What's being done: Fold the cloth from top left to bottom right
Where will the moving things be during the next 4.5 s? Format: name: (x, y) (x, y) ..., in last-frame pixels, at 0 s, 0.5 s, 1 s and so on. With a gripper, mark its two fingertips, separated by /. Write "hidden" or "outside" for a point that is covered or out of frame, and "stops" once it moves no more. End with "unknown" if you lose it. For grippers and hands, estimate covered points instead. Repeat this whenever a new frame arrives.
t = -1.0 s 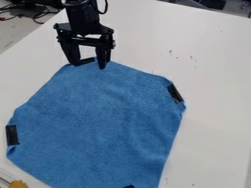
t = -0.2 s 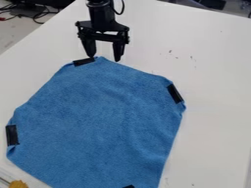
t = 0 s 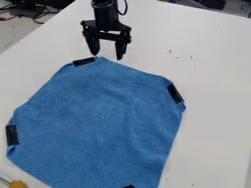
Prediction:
blue cloth with taped corners: (96, 128) (96, 128) (96, 128) (96, 126) (96, 123) (94, 119) (96, 120) (102, 131) (104, 134) (104, 135)
black robot gripper: (95, 55)/(119, 60) (80, 55)/(103, 59) (73, 59)/(96, 64) (77, 61)/(93, 64) (82, 62)/(89, 63) (78, 46)/(84, 47) (91, 46)/(96, 47) (122, 68)/(128, 69) (131, 88)/(143, 89) (135, 93)/(160, 94)

